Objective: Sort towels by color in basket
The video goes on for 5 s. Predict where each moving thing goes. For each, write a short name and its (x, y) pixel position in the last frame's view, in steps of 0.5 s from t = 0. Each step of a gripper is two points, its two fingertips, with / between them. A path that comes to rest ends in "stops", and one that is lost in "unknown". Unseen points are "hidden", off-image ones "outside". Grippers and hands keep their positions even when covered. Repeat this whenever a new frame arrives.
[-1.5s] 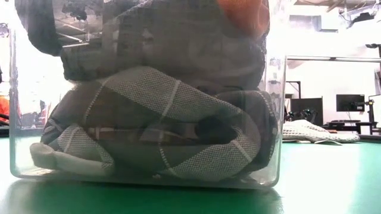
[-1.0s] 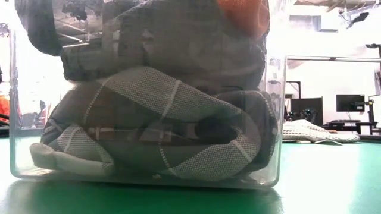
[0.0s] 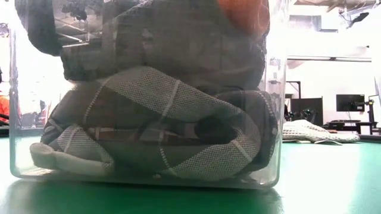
right gripper: outside outside outside outside outside outside outside outside (355, 11)/(346, 7) (326, 55)/(317, 52) (297, 98)/(288, 96)

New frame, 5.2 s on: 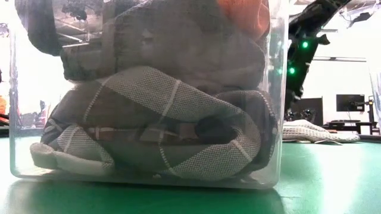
white waffle towel: (308, 132) (310, 131) (313, 103) (335, 41) (361, 11) hidden hidden hidden hidden hidden (375, 78)
clear plastic bin: (374, 80) (374, 80) (374, 80) (374, 80) (374, 80) (374, 80) (374, 80) (374, 80) (374, 81) (369, 82) (364, 83)
right gripper: (286, 115)/(276, 114) (294, 123)/(288, 122) (298, 127)/(295, 127) outside outside outside outside outside outside outside outside

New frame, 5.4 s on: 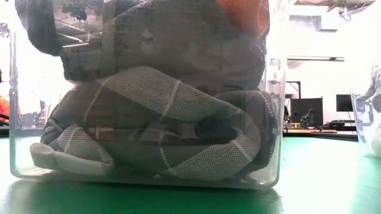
white waffle towel: (375, 76) (373, 68) (372, 64) (372, 64) (372, 67) (373, 71) (373, 76) (374, 78) (374, 74) (374, 70) (374, 70)

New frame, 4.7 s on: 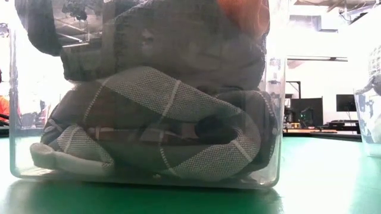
right gripper: outside outside outside (306, 35)/(309, 30) (304, 46)/(306, 43) (304, 43)/(305, 39) (296, 43)/(298, 39) (289, 53)/(290, 50) (290, 56)/(292, 52) (292, 71)/(292, 67) (292, 71)/(292, 67)

